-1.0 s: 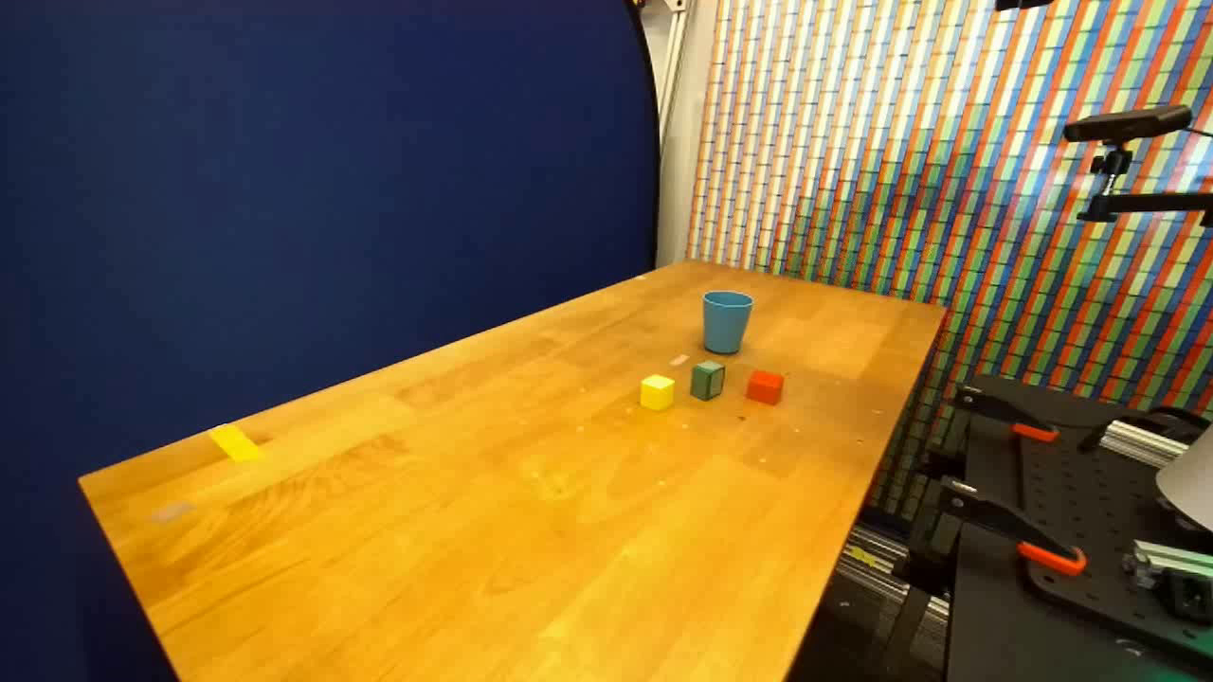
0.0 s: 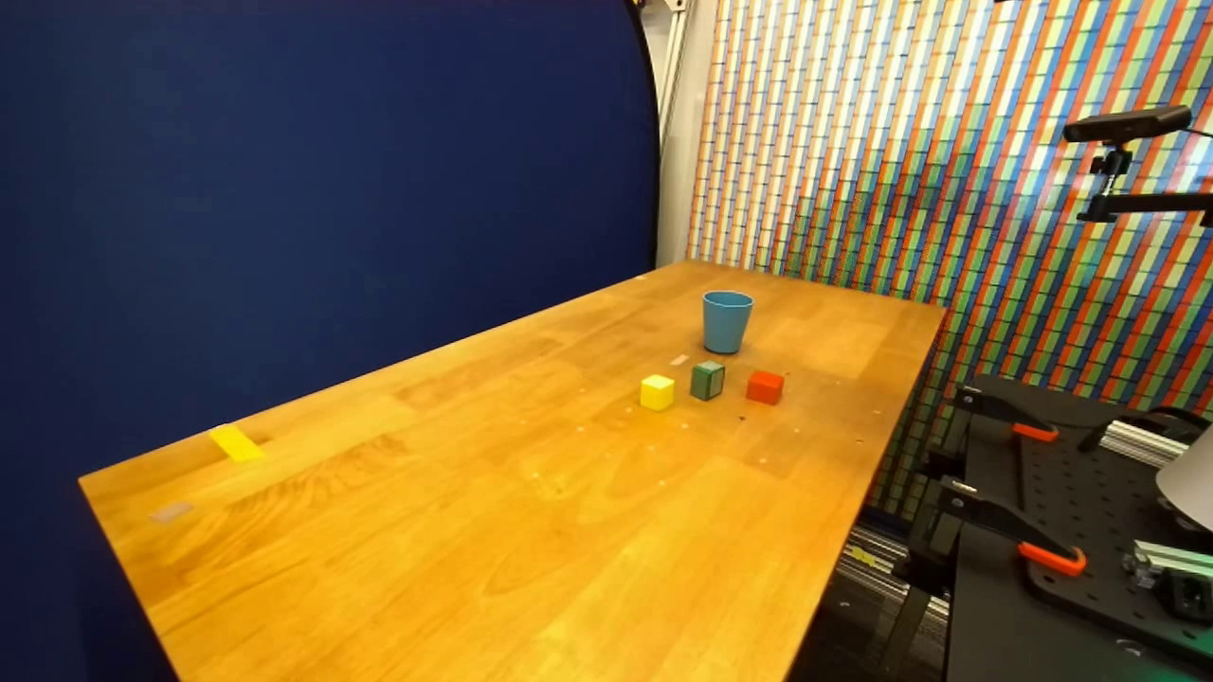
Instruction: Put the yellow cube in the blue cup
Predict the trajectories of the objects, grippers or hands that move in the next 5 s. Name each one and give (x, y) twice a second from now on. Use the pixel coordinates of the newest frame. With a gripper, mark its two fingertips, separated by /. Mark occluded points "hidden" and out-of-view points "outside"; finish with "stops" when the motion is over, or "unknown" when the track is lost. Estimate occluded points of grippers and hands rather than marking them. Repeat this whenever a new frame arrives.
yellow cube: (658, 392) (658, 392) (658, 392) (658, 392) (658, 392) (659, 388) (661, 380) (669, 353) (700, 278) (730, 269) (741, 271)
gripper: outside (893, 57)/(889, 61) (755, 209)/(746, 204) (678, 300)/(668, 296) (683, 355)/(655, 366) (675, 375)/(644, 388) (679, 395)/(662, 404) (687, 361)/(674, 368) (720, 280)/(705, 284) (746, 280)/(730, 285) (762, 275)/(739, 282)

